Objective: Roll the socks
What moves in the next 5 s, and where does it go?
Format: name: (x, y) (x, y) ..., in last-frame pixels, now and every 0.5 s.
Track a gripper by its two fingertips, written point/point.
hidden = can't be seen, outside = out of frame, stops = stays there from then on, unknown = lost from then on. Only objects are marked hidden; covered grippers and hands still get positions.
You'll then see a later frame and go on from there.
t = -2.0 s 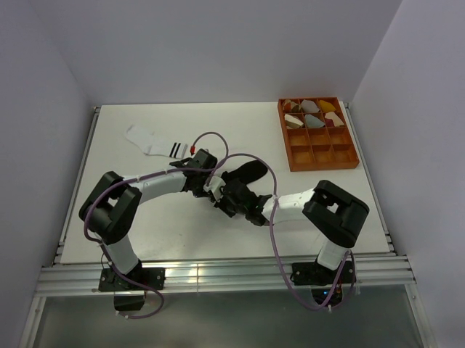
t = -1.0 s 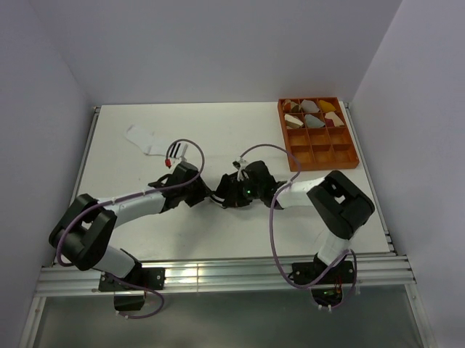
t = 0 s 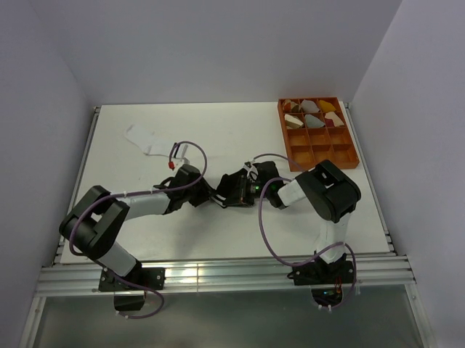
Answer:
robot's right gripper: (224, 203)/(225, 203) (224, 203)/(225, 203) (224, 197)/(229, 197) (217, 195)/(227, 187) (215, 206)/(222, 196) (215, 202)/(220, 196) (214, 206)/(223, 196) (218, 203)/(227, 194) stops

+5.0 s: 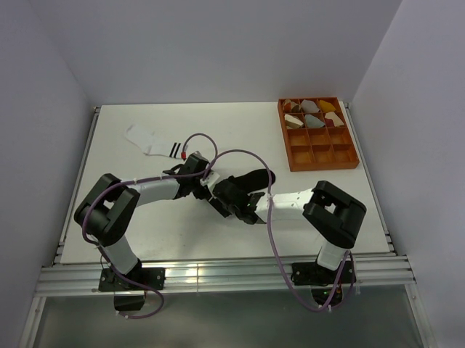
black sock with white stripes: (243, 186) (243, 186) (243, 186) (244, 187) (244, 187) (244, 187) (244, 187) (239, 186) (228, 184) (225, 184) (224, 184)
robot's left gripper: (215, 194)/(218, 193) (215, 194)/(218, 193) (205, 197)/(215, 190) (214, 179)/(225, 175) (222, 185)/(232, 183) (231, 188)/(237, 187) (232, 188)/(232, 188) (215, 181)/(215, 181) (209, 181)/(209, 181) (202, 178)/(208, 174) (190, 199)/(202, 188)
robot's right gripper: (219, 205)/(226, 197) (222, 203)/(222, 203) (223, 201)/(223, 201) (225, 203)/(225, 203) (225, 203)/(225, 203) (225, 203)/(225, 203) (225, 203)/(225, 203) (222, 200)/(223, 200) (217, 199)/(217, 199) stops

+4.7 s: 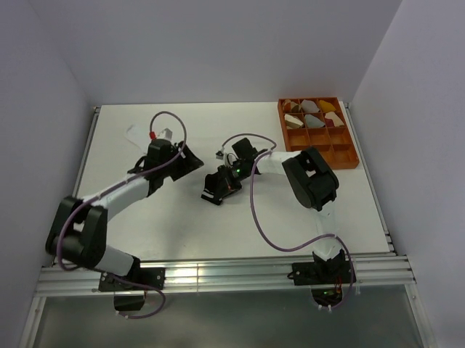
robot's left gripper: (189, 171)/(202, 163) (193, 201)/(203, 190) (198, 199)/(206, 189) (200, 201)/(206, 192) (204, 196)/(206, 193) (206, 191)/(206, 191) (203, 185)/(203, 185) (204, 185)/(204, 185) (204, 185)/(204, 185) (202, 185)/(207, 183) (187, 188)/(196, 182)
robot's right gripper: (215, 200)/(216, 200) (214, 201)/(214, 201) (212, 201)/(213, 201) (211, 200)/(211, 200) (211, 199)/(211, 199) (214, 191)/(219, 192) (223, 181)/(226, 182) (214, 183)/(218, 183) (209, 191)/(210, 191) stops

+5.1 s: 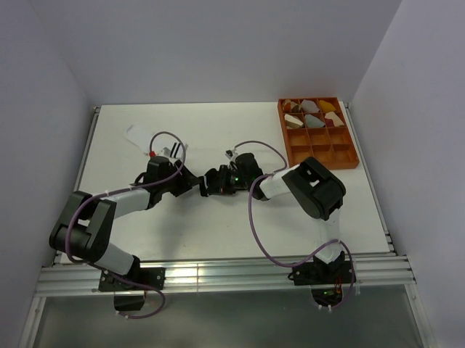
robot's left gripper: (191, 186)/(200, 180) (197, 186)/(204, 181) (202, 183)/(203, 183) (192, 177)/(193, 177) (192, 176)/(192, 176) (192, 176)/(193, 176) (193, 176)/(193, 176) (194, 177)/(194, 177) (194, 177)/(194, 177) (194, 177)/(196, 176) (192, 181)/(202, 176)
robot's right gripper: (207, 191)/(209, 191) (207, 191)/(208, 191) (207, 191)/(208, 191) (217, 181)/(219, 181) (214, 173)/(217, 174) (198, 185)/(205, 184) (191, 190)/(200, 186) (188, 183)/(199, 178) (190, 184)/(198, 180) (194, 183)/(197, 181) (201, 183)/(204, 183)

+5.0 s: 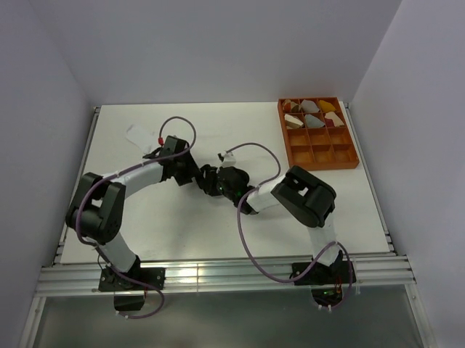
robot's left gripper: (192, 180)/(201, 174) (194, 179)/(202, 172) (199, 179)/(205, 173) (202, 179)/(208, 173) (199, 179)/(206, 171) (201, 177)/(205, 173) (202, 176)/(204, 174) (198, 171)/(201, 169) stops
robot's right gripper: (202, 183)/(205, 183) (208, 184)/(210, 184) (208, 184)/(210, 186) (208, 185)/(209, 186) (208, 185)/(209, 186) (208, 185)/(209, 186) (208, 185)/(209, 186) (216, 178)/(221, 180) (227, 173)/(231, 174) stops

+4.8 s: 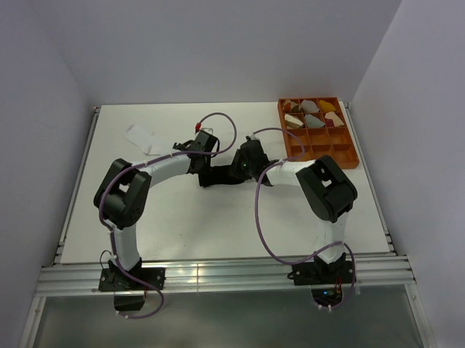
black sock with white stripes: (222, 175) (222, 175) (223, 175) (224, 176) (226, 176) (226, 177) (227, 177) (228, 177) (230, 178) stops
robot's left gripper: (200, 170)/(204, 170) (200, 170)/(204, 171) (203, 170)/(206, 170) (206, 171)/(210, 172) (207, 171)/(211, 172) (207, 171)/(211, 172) (208, 172)/(212, 172) (209, 172)/(213, 172) (210, 171)/(214, 172) (215, 171)/(219, 171) (207, 176)/(222, 172)
robot's right gripper: (228, 172)/(233, 174) (229, 172)/(234, 173) (229, 172)/(234, 173) (229, 172)/(234, 173) (236, 179)/(243, 180) (227, 192)/(237, 189) (203, 196)/(215, 188) (201, 188)/(213, 182) (209, 184)/(209, 184) (215, 185)/(215, 185) (214, 185)/(214, 185)

